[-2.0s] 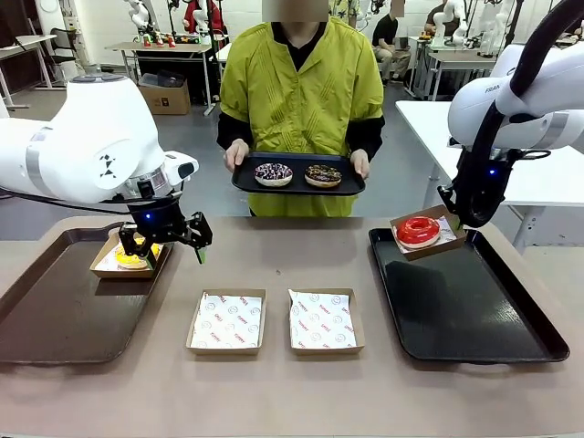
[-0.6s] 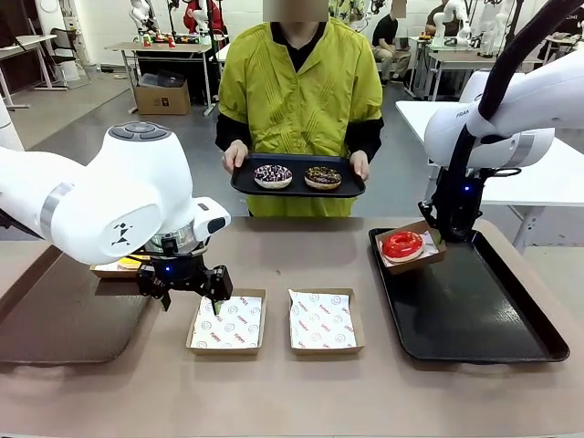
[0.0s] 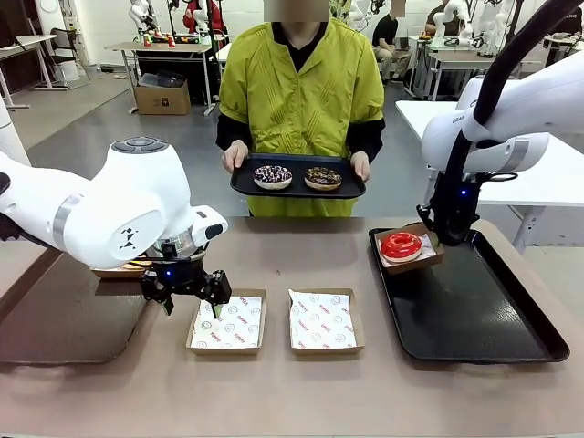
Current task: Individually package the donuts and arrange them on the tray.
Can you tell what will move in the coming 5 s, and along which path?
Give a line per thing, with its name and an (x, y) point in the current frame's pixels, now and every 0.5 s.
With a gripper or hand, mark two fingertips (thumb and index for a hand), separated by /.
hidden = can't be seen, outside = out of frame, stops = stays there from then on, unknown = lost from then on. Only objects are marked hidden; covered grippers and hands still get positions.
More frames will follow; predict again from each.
paper-lined cardboard box: (228, 322) (228, 322) (227, 322) (226, 323) (226, 314) (218, 275) (207, 230) (206, 220) stops
chocolate donut with white drizzle: (273, 177) (272, 177) (272, 176) (272, 176) (272, 176) (271, 175) (270, 173) (272, 170) (272, 172) (266, 153) (251, 170)
hand on the left: (237, 167)/(231, 173) (237, 167)/(230, 173) (237, 166)/(230, 173) (237, 167)/(230, 173) (237, 166)/(230, 173) (237, 164)/(230, 171) (236, 162)/(229, 169) (249, 140)/(239, 154) (274, 163)/(281, 171) (273, 152)/(287, 155) (265, 154)/(273, 157)
robot's left gripper: (218, 315)/(173, 312) (211, 315)/(182, 314) (209, 316)/(189, 315) (199, 316)/(199, 316) (199, 309)/(199, 309) (180, 248)/(179, 248) (172, 214)/(172, 214) (174, 210)/(173, 210) stops
robot's right gripper: (438, 245)/(437, 245) (444, 244)/(430, 243) (448, 245)/(425, 242) (456, 242)/(418, 237) (459, 236)/(421, 227) (516, 220)/(491, 194) (576, 222)/(575, 183) (569, 238)/(571, 198) stops

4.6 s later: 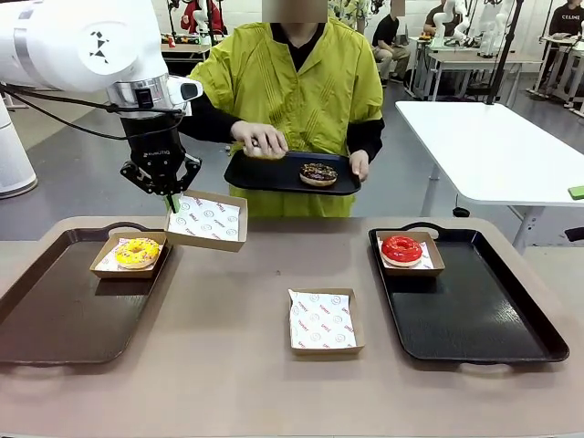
paper-lined cardboard box: (207, 220) (207, 221) (207, 223) (207, 224) (207, 224) (205, 224) (177, 230) (131, 240) (85, 250) (67, 255) (62, 258)
chocolate donut with white drizzle: (265, 149) (247, 175) (229, 202) (215, 224) (215, 224) (214, 224) (186, 230) (141, 242) (96, 254) (78, 258) (74, 262)
chocolate donut with sprinkles: (318, 174) (320, 178) (321, 181) (321, 183) (311, 180) (305, 180) (307, 179) (313, 178) (319, 177) stops
small black tray: (293, 172) (295, 176) (296, 179) (296, 181) (285, 178) (279, 178) (282, 178) (288, 176) (294, 175) stops
hand on the left: (272, 148)/(287, 150) (264, 155)/(270, 159) (256, 162)/(253, 169) (242, 168)/(231, 179) (222, 169)/(214, 178) (217, 170)/(210, 177) (220, 170)/(213, 176) (226, 168)/(219, 174) (233, 165)/(226, 172) (236, 163)/(229, 170) (237, 162)/(230, 170)
hand on the right: (356, 172)/(361, 181) (357, 174)/(362, 182) (358, 176)/(363, 183) (357, 178)/(363, 184) (347, 176)/(353, 183) (341, 175)/(347, 183) (344, 175)/(350, 182) (350, 174)/(356, 182) (355, 174)/(361, 181) stops
robot's left gripper: (175, 210)/(175, 210) (175, 209)/(174, 210) (175, 209)/(174, 209) (175, 209)/(174, 209) (175, 209)/(174, 209) (175, 209)/(174, 210) (140, 198)/(139, 198) (62, 211)/(61, 210) (38, 241)/(38, 241) stops
robot's right gripper: (568, 237)/(570, 197) (568, 237)/(570, 197) (568, 237)/(570, 197) (568, 237)/(570, 197) (568, 237)/(570, 197) (568, 237)/(570, 197) (529, 219)/(516, 185) (454, 231)/(421, 210) (419, 248)/(381, 233) stops

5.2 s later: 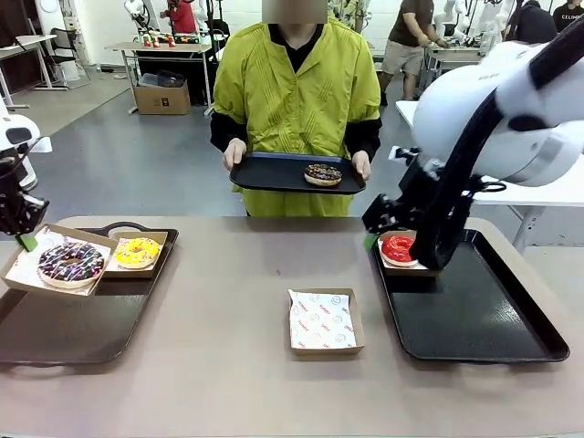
paper-lined cardboard box: (59, 261) (38, 290) (38, 298) (42, 299) (47, 299) (49, 306) stops
paper-lined cardboard box: (325, 321) (325, 321) (325, 321) (325, 321) (325, 321) (325, 321) (323, 321) (320, 322) (319, 288) (319, 239) (317, 205)
chocolate donut with white drizzle: (71, 265) (47, 294) (47, 301) (53, 301) (58, 302) (56, 306) stops
robot's left gripper: (33, 248)/(33, 248) (12, 274)/(11, 274) (10, 285)/(10, 285) (16, 286)/(15, 286) (19, 289)/(18, 289) (35, 286)/outside (35, 288)/outside (37, 284)/outside (21, 259)/outside outside outside
robot's right gripper: (412, 255)/(370, 245) (392, 289)/(345, 286) (383, 305)/(337, 304) (378, 314)/(333, 314) (376, 313)/(331, 313) (358, 316)/(346, 316) (356, 316)/(348, 316) (352, 315)/(351, 315) (349, 286)/(348, 286) (356, 207)/(356, 207) (349, 194)/(349, 194)

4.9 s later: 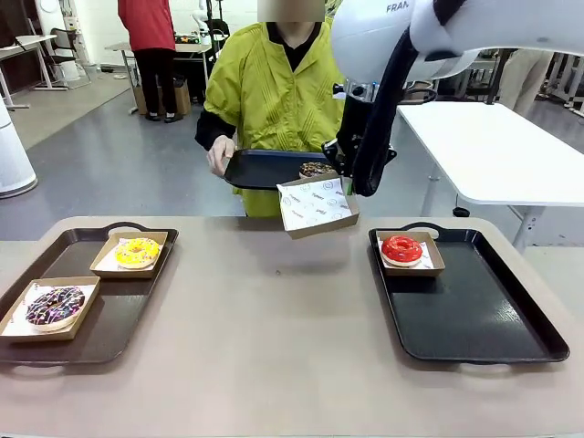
paper-lined cardboard box: (318, 204) (316, 207) (315, 210) (314, 211) (314, 211) (315, 214) (315, 214) (330, 210) (434, 207) (464, 235) (460, 248)
chocolate donut with sprinkles: (318, 172) (314, 168) (311, 164) (295, 158) (309, 198) (310, 214) (311, 214) (326, 211) (428, 208) (455, 237) (453, 251)
small black tray: (292, 171) (290, 171) (287, 171) (289, 174) (293, 179) (292, 182) (284, 182) (270, 182) (266, 182) (283, 182) (327, 169)
hand on the left: (226, 159)/(223, 174) (262, 159)/(266, 168) (297, 160)/(309, 161) (299, 156)/(313, 153) (328, 182)/(324, 200) (310, 184)/(306, 202) (225, 173)/(217, 183) (209, 173)/(203, 179) (205, 174)/(198, 180) (217, 177)/(212, 186) (270, 169)/(266, 179)
hand on the right: outside outside outside outside outside outside outside (334, 176)/(341, 183) (331, 177)/(338, 185) (346, 172)/(349, 180) (372, 153)/(379, 159)
robot's right gripper: (351, 192)/(350, 192) (346, 199)/(346, 199) (345, 200)/(345, 199) (345, 199)/(345, 199) (345, 199)/(345, 199) (345, 199)/(345, 199) (345, 199)/(345, 199) (361, 194)/(361, 194) (462, 190)/(462, 190) (498, 222)/(497, 222) (492, 240)/(492, 240)

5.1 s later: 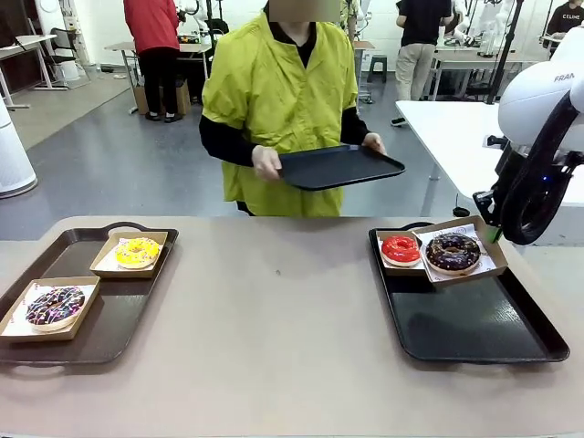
paper-lined cardboard box: (459, 251) (459, 250) (477, 275) (474, 291) (468, 299) (469, 302) stops
chocolate donut with sprinkles: (453, 254) (453, 252) (469, 277) (467, 294) (461, 303) stops
small black tray: (336, 167) (383, 148) (403, 140) (442, 142) (464, 152) (482, 161) (492, 165) stops
hand on the left: (280, 168)/(277, 178) (341, 154)/(344, 162) (390, 147)/(393, 157) (443, 152)/(449, 161) (473, 161)/(481, 169) (488, 168)/(497, 177) (504, 175)/(509, 185) (506, 178)/(513, 189) stops
hand on the right: (378, 150)/(385, 155) (387, 126)/(400, 129) (394, 118)/(407, 120) (413, 122)/(423, 121) (430, 130)/(441, 133) (451, 143)/(464, 138) (460, 149)/(473, 142) stops
robot's right gripper: (492, 240)/(491, 240) (492, 239)/(492, 239) (509, 263)/(508, 263) (509, 283)/(508, 283) (503, 289)/(494, 288) (523, 285)/(478, 281) (534, 273)/(488, 270) (544, 230)/(511, 212) outside outside outside

